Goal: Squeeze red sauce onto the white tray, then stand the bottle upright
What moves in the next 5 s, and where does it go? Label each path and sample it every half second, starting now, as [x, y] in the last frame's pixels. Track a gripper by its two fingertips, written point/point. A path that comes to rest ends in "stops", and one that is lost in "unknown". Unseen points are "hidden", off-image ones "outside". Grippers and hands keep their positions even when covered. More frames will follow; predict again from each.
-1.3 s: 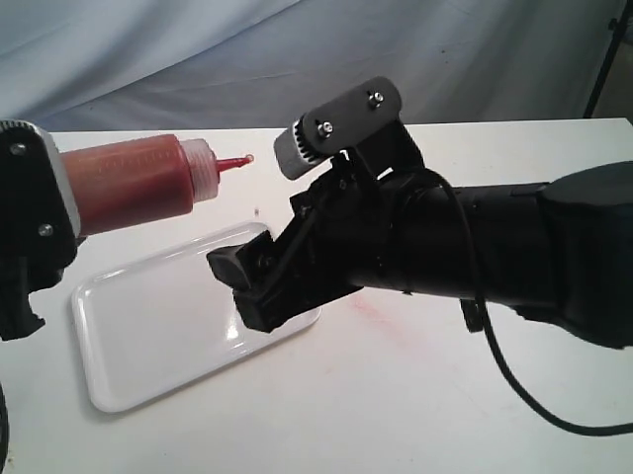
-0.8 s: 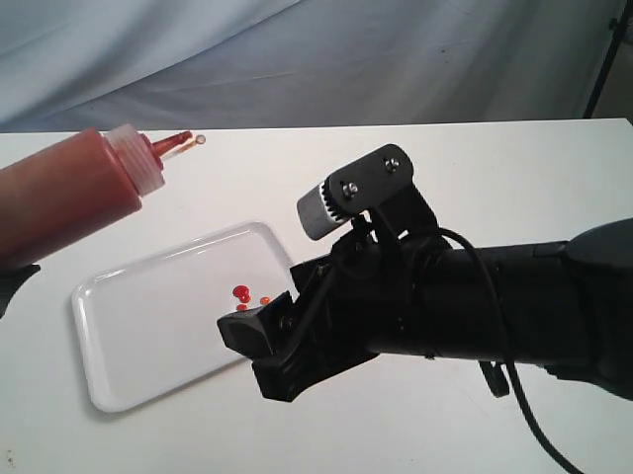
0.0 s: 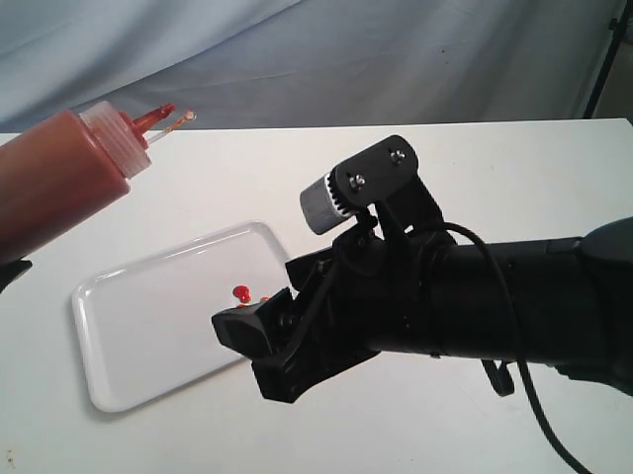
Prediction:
red sauce squeeze bottle: [26, 197] [28, 199] [30, 201] [33, 203] [36, 208] [37, 208] [41, 212] [42, 213] [48, 198] [55, 182] [61, 166]
robot's left gripper: outside/[20, 266] outside/[21, 267] outside/[22, 272] outside/[31, 279] outside/[40, 288] outside/[41, 289] outside/[50, 294] outside/[52, 296] outside/[64, 291] [6, 194]/[78, 250] [33, 169]/[108, 226]
robot's right gripper: [222, 324]/[288, 274] [234, 315]/[300, 267] [234, 315]/[300, 266] [234, 315]/[300, 268] [226, 333]/[291, 288] [198, 314]/[262, 271] [198, 313]/[263, 272] [202, 310]/[264, 271] [204, 313]/[263, 268] [190, 251]/[255, 211] [201, 215]/[276, 165]

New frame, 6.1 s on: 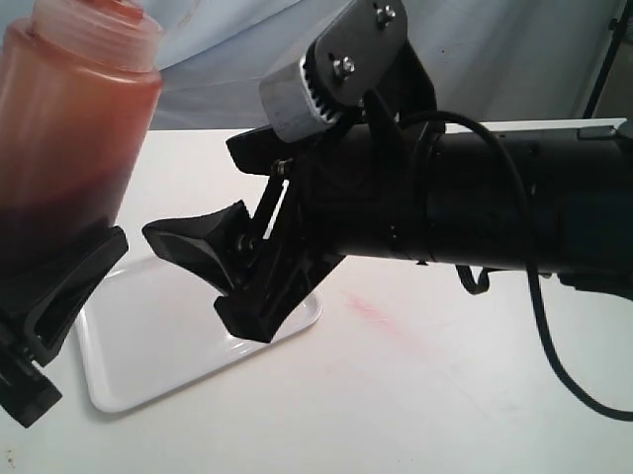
red sauce squeeze bottle: [57, 176] [116, 189] [163, 203] [167, 216] [171, 229] [151, 229] [151, 230] [168, 229] [226, 192] [355, 135] [395, 147]
robot's left gripper: [49, 175]/[121, 234] [128, 189]/[188, 255] [180, 207]/[232, 274] [207, 233]/[253, 302] [210, 241]/[255, 310] [205, 237]/[250, 301] [205, 239]/[251, 303] [200, 229]/[268, 330] [192, 225]/[263, 319] [191, 234]/[263, 332] [191, 232]/[262, 334]
robot's right gripper: [158, 235]/[231, 157] [136, 252]/[209, 166] [140, 253]/[211, 162] [143, 252]/[213, 162] [96, 284]/[164, 194] [70, 274]/[134, 196] [81, 266]/[144, 191] [103, 261]/[160, 194] [169, 204]/[223, 143] [308, 126]/[357, 87] [344, 174]/[377, 143]

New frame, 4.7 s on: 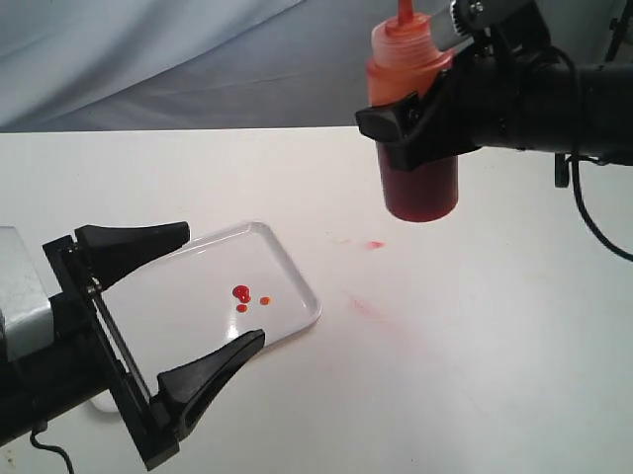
red sauce squeeze bottle: [413, 120] [383, 165] [388, 170] [393, 175] [388, 179] [383, 184] [384, 188] [384, 193] [383, 202] [384, 210] [385, 212]
robot's right gripper: [362, 123]/[408, 92] [345, 167]/[376, 140] [361, 174]/[390, 152] [359, 175]/[387, 153] [353, 178]/[380, 157] [348, 189]/[373, 164] [345, 195]/[377, 167] [341, 212]/[373, 178] [345, 220]/[377, 187] [346, 198]/[378, 168] [346, 157]/[383, 130]

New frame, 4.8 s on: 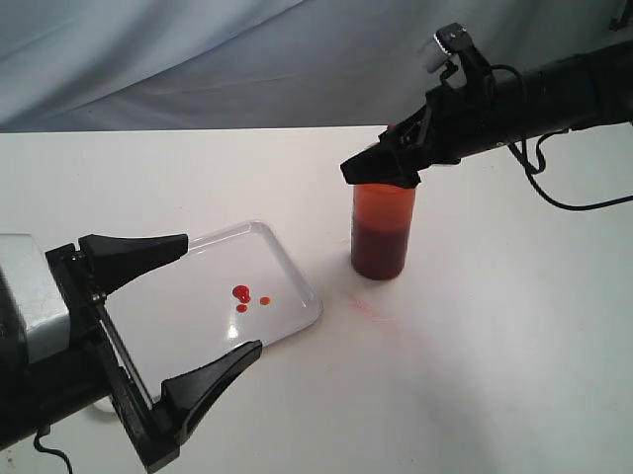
robot's left gripper: [190, 245]/[260, 345] [190, 245]/[260, 345] [198, 258]/[243, 319] [211, 227]/[211, 227] [207, 222]/[207, 222] [91, 280]/[91, 280] outside outside outside outside outside
robot's right gripper: [346, 174]/[381, 145] [345, 136]/[383, 108] [388, 18]/outside outside outside stops

